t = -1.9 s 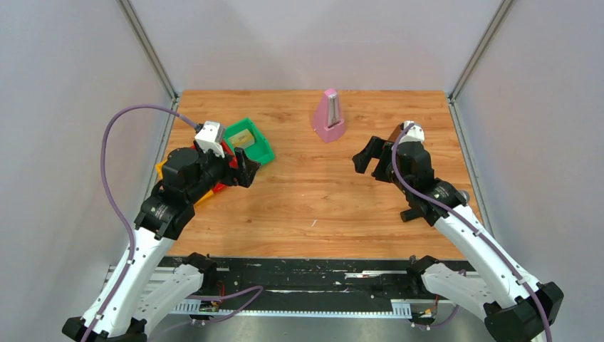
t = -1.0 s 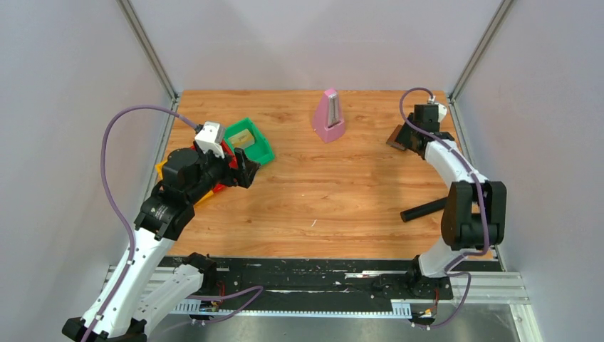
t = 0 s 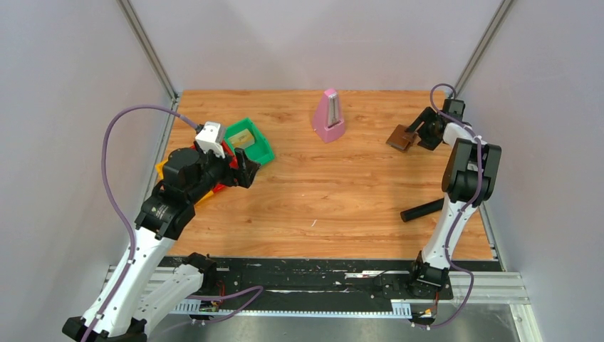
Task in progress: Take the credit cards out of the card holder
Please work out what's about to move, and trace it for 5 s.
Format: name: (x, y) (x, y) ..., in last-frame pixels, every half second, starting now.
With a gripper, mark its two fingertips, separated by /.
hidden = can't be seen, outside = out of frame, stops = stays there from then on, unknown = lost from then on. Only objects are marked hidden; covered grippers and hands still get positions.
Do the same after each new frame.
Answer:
brown card holder: (400, 138) (399, 137) (385, 159) (370, 181) (360, 197) (350, 210) (344, 210) (337, 209) (331, 209) stops
robot's left gripper: (234, 158)/(260, 164) (234, 158)/(260, 164) (233, 158)/(260, 163) (237, 164)/(263, 165) (225, 168)/(253, 164) (242, 177)/(266, 178) (267, 188)/(288, 191) (285, 200)/(302, 203) (299, 207)/(314, 210) (319, 198)/(331, 202) (323, 200)/(333, 204)
robot's right gripper: (408, 130)/(419, 141) (410, 133)/(413, 135) (414, 135)/(414, 135) (373, 157)/(373, 157) (334, 203)/(339, 201) (334, 202)/(343, 200) (353, 204)/(362, 205) (345, 207)/(352, 209) (339, 209)/(346, 211) (341, 205)/(348, 207) (336, 203)/(341, 205)

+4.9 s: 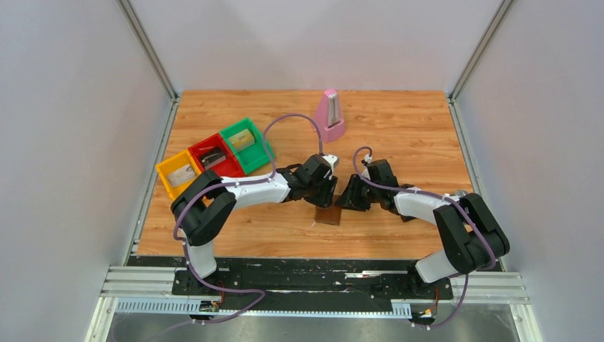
robot's left gripper: (323, 200)/(333, 204) (322, 201)/(334, 206) (322, 206)/(332, 211) (328, 208)/(328, 208) (326, 206)/(326, 206) (331, 200)/(331, 200) (330, 199)/(330, 199) (317, 196)/(317, 196) (301, 201)/(301, 201) (297, 208)/(297, 208) (296, 217)/(302, 218)
robot's right gripper: (336, 203)/(341, 205) (336, 204)/(340, 206) (336, 206)/(341, 208) (337, 208)/(342, 209) (338, 206)/(346, 208) (333, 209)/(344, 212) (334, 210)/(341, 212) (333, 213)/(338, 216) (331, 216)/(334, 217) (334, 210)/(334, 210) (336, 207)/(336, 207)

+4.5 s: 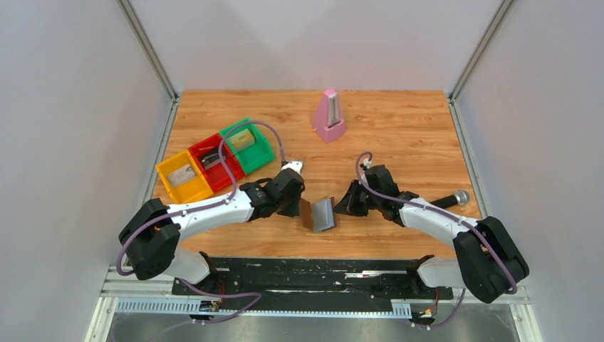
robot's left gripper: (298, 209)/(298, 209) (295, 217)/(302, 218) (298, 208)/(313, 210) (308, 206)/(324, 208) (303, 211)/(317, 212) (304, 215)/(311, 216) (315, 210)/(320, 211) (326, 211)/(331, 212) (333, 207)/(338, 208) (323, 205)/(329, 206) (313, 211)/(319, 212)

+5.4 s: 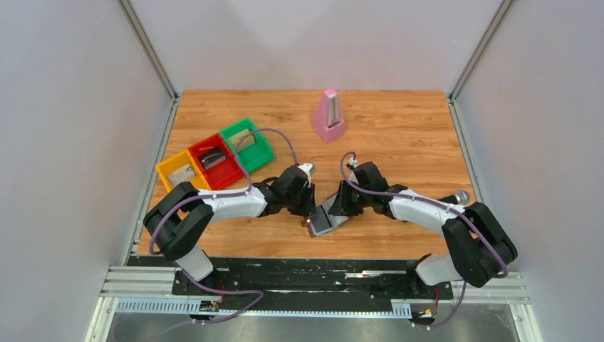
black credit card: (320, 220) (320, 220) (320, 220) (320, 220) (320, 220) (321, 219) (321, 219) (322, 218) (322, 218) (324, 217) (336, 213)

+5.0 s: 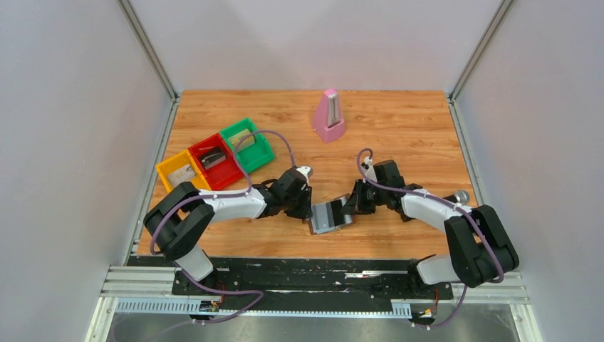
black credit card: (337, 213) (341, 196) (333, 183) (322, 181) (320, 183) (321, 186) (321, 187) (317, 190) (282, 177) (224, 151) (209, 149)
robot's left gripper: (307, 214)/(313, 215) (313, 200)/(325, 201) (304, 182)/(319, 180) (296, 182)/(311, 178) (303, 194)/(315, 188) (305, 192)/(316, 185) (309, 189)/(315, 186) (311, 188)/(311, 188) (283, 174)/(283, 174) (216, 143)/(216, 143) (206, 147)/(206, 147)
robot's right gripper: (342, 211)/(342, 211) (348, 193)/(348, 193) (337, 184)/(337, 184) (324, 189)/(324, 189) (325, 191)/(325, 191) (325, 192)/(325, 192) (324, 194)/(324, 194) (324, 203)/(328, 195) (315, 201)/(328, 185) (300, 222)/(317, 200) (303, 221)/(321, 199)

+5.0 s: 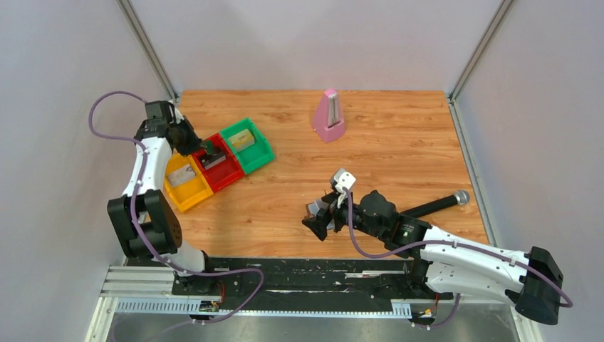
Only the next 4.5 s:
robot's left gripper: (205, 147)/(205, 147) (207, 147)/(207, 147) (207, 149)/(208, 148) (201, 148)/(205, 145) (202, 145)/(206, 141) (223, 148)/(229, 145) (243, 177)/(250, 175) (260, 187)/(267, 185) (265, 188)/(273, 186) (283, 204)/(294, 202)
robot's right gripper: (303, 221)/(320, 199) (306, 219)/(324, 197) (306, 220)/(324, 199) (306, 218)/(325, 198) (310, 209)/(332, 195) (305, 216)/(317, 210) (308, 220)/(322, 214) (315, 216)/(331, 208) (328, 209)/(333, 206) (325, 209)/(325, 209)

